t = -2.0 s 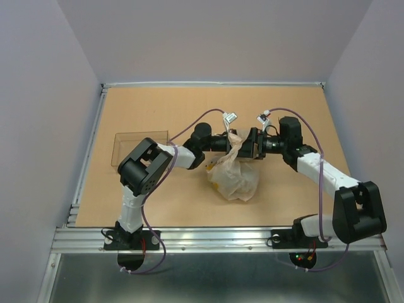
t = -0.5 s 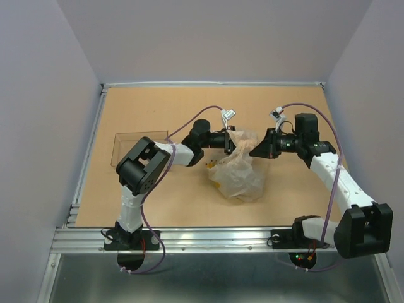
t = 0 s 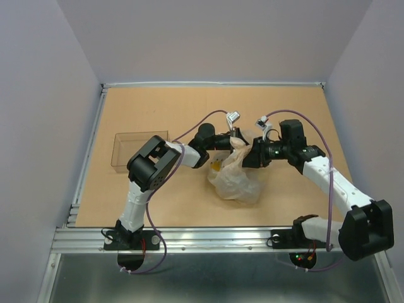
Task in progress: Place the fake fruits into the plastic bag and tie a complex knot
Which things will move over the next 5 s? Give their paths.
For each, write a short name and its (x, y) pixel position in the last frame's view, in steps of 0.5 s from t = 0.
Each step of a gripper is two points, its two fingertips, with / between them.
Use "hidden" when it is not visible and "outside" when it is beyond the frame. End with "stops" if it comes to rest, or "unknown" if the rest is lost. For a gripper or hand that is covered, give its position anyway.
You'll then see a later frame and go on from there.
translucent plastic bag with fake fruits: (237, 172) (241, 170) (241, 171) (239, 172) (240, 172) (241, 172) (239, 171) (236, 168) (235, 163) (229, 163) (229, 165)
robot's left gripper: (259, 153)/(259, 153) (258, 154)/(258, 154) (257, 157)/(257, 157) (259, 160)/(259, 160) (259, 158)/(259, 158) (259, 157)/(259, 157) (259, 156)/(259, 156) (257, 149)/(257, 149) (257, 140)/(257, 140) (251, 140)/(251, 140) (251, 148)/(251, 148)
robot's right gripper: (239, 164)/(241, 163) (261, 144)/(263, 143) (254, 153)/(260, 153) (242, 148)/(250, 149) (252, 145)/(263, 146) (251, 153)/(256, 154) (239, 146)/(246, 150) (234, 141)/(242, 141) (236, 141)/(245, 136) (230, 138)/(236, 134) (243, 153)/(253, 149)

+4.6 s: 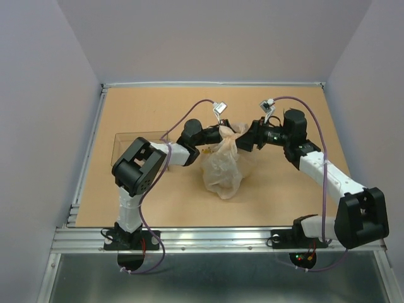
robot's left gripper: (251, 142)/(251, 142) (251, 148)/(251, 148) (252, 151)/(252, 151) (253, 151)/(253, 151) (254, 150)/(254, 150) (254, 152)/(254, 151) (254, 152)/(254, 151) (254, 152)/(254, 151) (248, 152)/(249, 150) (216, 132)/(220, 135) (226, 138)/(230, 142)
robot's right gripper: (230, 143)/(237, 139) (245, 152)/(255, 149) (246, 147)/(252, 146) (237, 139)/(241, 139) (253, 141)/(260, 141) (256, 151)/(260, 152) (254, 149)/(258, 150) (251, 147)/(253, 148) stops

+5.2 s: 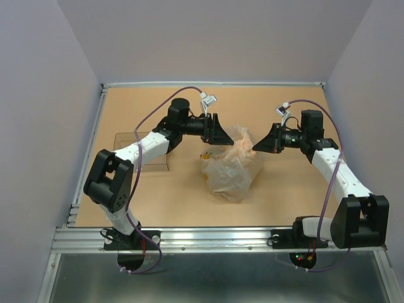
robot's left gripper: (227, 139)/(234, 142) (227, 137)/(234, 138) (231, 140)/(236, 139) (230, 144)/(230, 144) (212, 130)/(212, 130) (204, 137)/(207, 137) (198, 118)/(206, 129) (194, 123)/(194, 144) (200, 125)/(198, 146) (203, 127)/(199, 148) (212, 134)/(206, 153)
robot's right gripper: (252, 147)/(252, 147) (252, 148)/(252, 148) (252, 148)/(252, 148) (252, 149)/(252, 149) (265, 148)/(265, 148) (269, 154)/(271, 153) (263, 154)/(271, 146) (259, 159)/(266, 145) (258, 161)/(262, 146) (260, 164)/(262, 151) (257, 158)/(258, 150)

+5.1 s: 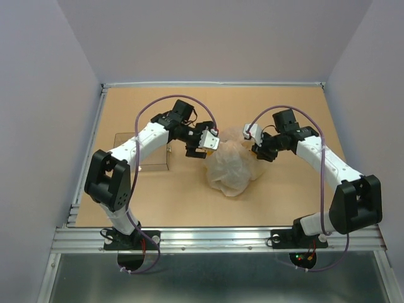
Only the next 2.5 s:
translucent plastic bag with fake fruits: (235, 161) (235, 159) (241, 146) (247, 133) (262, 111) (265, 111)
robot's left gripper: (212, 137)/(206, 156) (206, 142)/(206, 142) (196, 145)/(196, 145) (202, 130)/(202, 130) (235, 75)/(235, 75) (220, 93)/(230, 107)
robot's right gripper: (257, 158)/(258, 152) (263, 148)/(263, 148) (276, 152)/(276, 152) (281, 148)/(281, 148) (309, 89)/(309, 89) (293, 111)/(304, 109)

